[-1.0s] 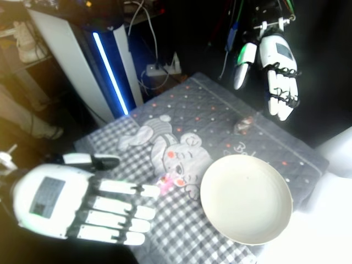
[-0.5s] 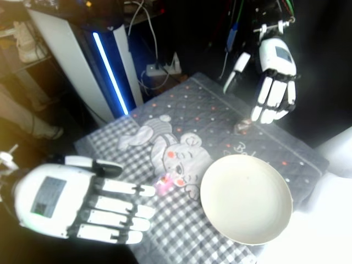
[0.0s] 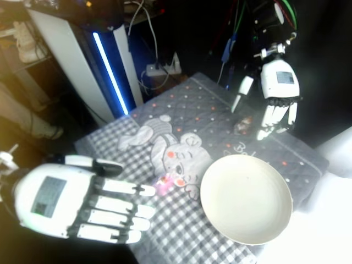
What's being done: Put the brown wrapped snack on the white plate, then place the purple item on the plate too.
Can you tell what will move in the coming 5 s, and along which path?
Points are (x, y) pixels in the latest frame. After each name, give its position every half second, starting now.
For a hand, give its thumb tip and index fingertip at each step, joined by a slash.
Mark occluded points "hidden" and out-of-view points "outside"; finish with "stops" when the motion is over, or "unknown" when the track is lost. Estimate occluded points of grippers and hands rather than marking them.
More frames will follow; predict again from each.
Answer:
brown wrapped snack: (244, 125) (246, 126) (253, 137) (240, 176) (238, 181) (237, 184) (237, 184) (237, 184) (237, 184) hidden hidden
purple wrapped item: (164, 184) (164, 184) (164, 184) (164, 184) (164, 184) (164, 184) hidden hidden hidden hidden (223, 177)
left robot hand: (122, 169)/(155, 191) (123, 168)/(154, 193) (125, 169)/(156, 192) (131, 169)/(162, 187) (154, 157)/(183, 167) (168, 152)/(196, 156) (160, 169)/(185, 173) (164, 176)/(184, 178) (182, 173)/(202, 173) (227, 164)/(251, 162) (217, 152)/(303, 179)
right robot hand: (233, 112)/(259, 139) (240, 119)/(258, 139) (246, 129)/(263, 145) (232, 148)/(264, 176) (232, 128)/(269, 155) (231, 112)/(272, 139) (226, 113)/(264, 142) (225, 113)/(262, 142) (225, 114)/(261, 142) (225, 114)/(260, 142) (223, 113)/(256, 140)

